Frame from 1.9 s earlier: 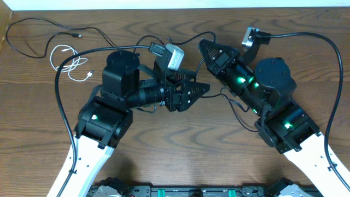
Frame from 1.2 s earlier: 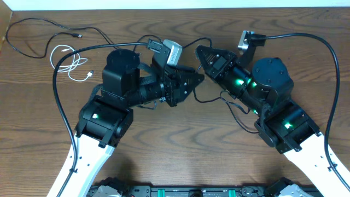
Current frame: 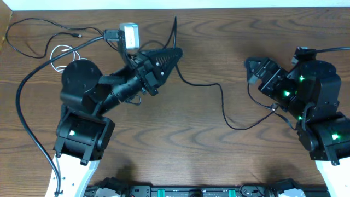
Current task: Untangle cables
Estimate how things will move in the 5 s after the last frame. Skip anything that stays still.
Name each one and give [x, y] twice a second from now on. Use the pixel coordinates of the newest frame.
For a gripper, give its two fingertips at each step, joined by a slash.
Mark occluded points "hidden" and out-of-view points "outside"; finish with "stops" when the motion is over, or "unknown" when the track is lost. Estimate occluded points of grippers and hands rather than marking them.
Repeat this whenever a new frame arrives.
long black USB cable: [207, 85] [220, 94] [232, 104] [216, 99] [190, 90] [168, 102] [155, 106] [139, 106] [125, 107] [116, 108] [112, 108]
robot's left gripper: [182, 50]/[183, 51] [191, 58]/[191, 59] [226, 82]/[225, 83] [204, 57]/[204, 58] [136, 45]/[137, 44] [81, 68]/[82, 67] [63, 91]/[63, 91] [33, 93]/[34, 92] [18, 106]/[19, 105] [3, 101]/[3, 100] outside/[16, 95]
robot's right gripper: [249, 61]/[270, 76] [250, 67]/[273, 80] [249, 68]/[273, 82] [252, 72]/[277, 86] [263, 74]/[290, 90] [264, 74]/[291, 90] stops

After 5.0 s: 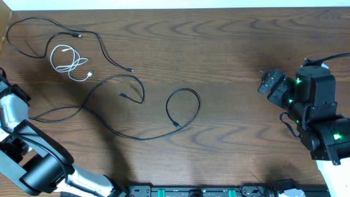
robot's left gripper: outside/[16, 95] outside/[4, 81] [64, 61]/[81, 43] [122, 84]/[140, 70] stops
robot's right gripper: [265, 75]/[293, 90] [264, 76]/[292, 91] [258, 86]/[286, 100] [264, 109]/[295, 123] [268, 125]/[300, 139] [269, 126]/[301, 139] [270, 111]/[302, 117] [256, 115]/[288, 110] [249, 115]/[279, 108] [263, 111]/[294, 109] [265, 110]/[296, 110]

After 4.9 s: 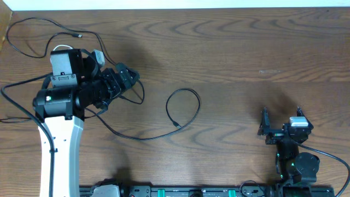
robot's left gripper: [122, 84]/[140, 71] [122, 84]/[140, 71] [121, 84]/[139, 72] [108, 99]/[130, 88] [114, 115]/[140, 115] [109, 127]/[137, 133] [109, 117]/[138, 123] [106, 106]/[134, 110] stops

